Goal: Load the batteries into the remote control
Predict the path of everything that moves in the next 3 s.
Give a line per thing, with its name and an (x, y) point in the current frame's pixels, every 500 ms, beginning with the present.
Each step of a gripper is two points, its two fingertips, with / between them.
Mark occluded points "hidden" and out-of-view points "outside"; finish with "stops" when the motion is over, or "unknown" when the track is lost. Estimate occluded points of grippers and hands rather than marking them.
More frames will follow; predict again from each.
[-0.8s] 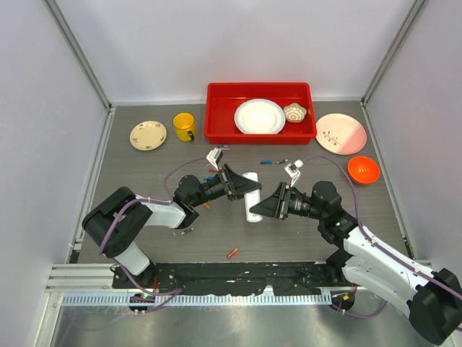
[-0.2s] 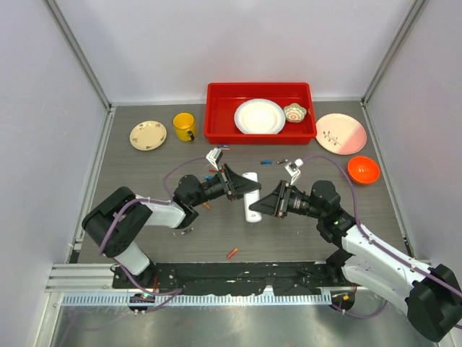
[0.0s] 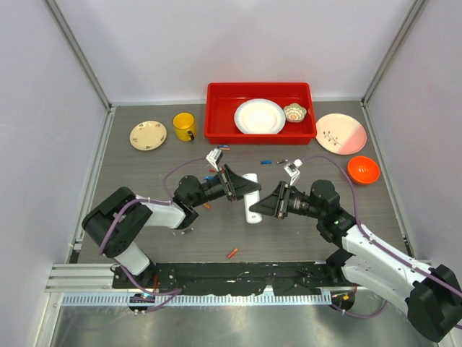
white remote control: (252, 198) (280, 187) (299, 180) (298, 180) stops
robot's left gripper: (259, 186)/(260, 184) (231, 173)/(230, 162) (206, 178)/(212, 173) (201, 194)/(210, 188) (203, 198)/(213, 192) (198, 201)/(211, 194) (175, 198)/(198, 188)
robot's right gripper: (251, 208)/(252, 208) (264, 192)/(270, 193) (303, 187)/(310, 185) (300, 188)/(305, 186) (295, 192)/(308, 185) (282, 179)/(301, 178) (282, 193)/(304, 195)

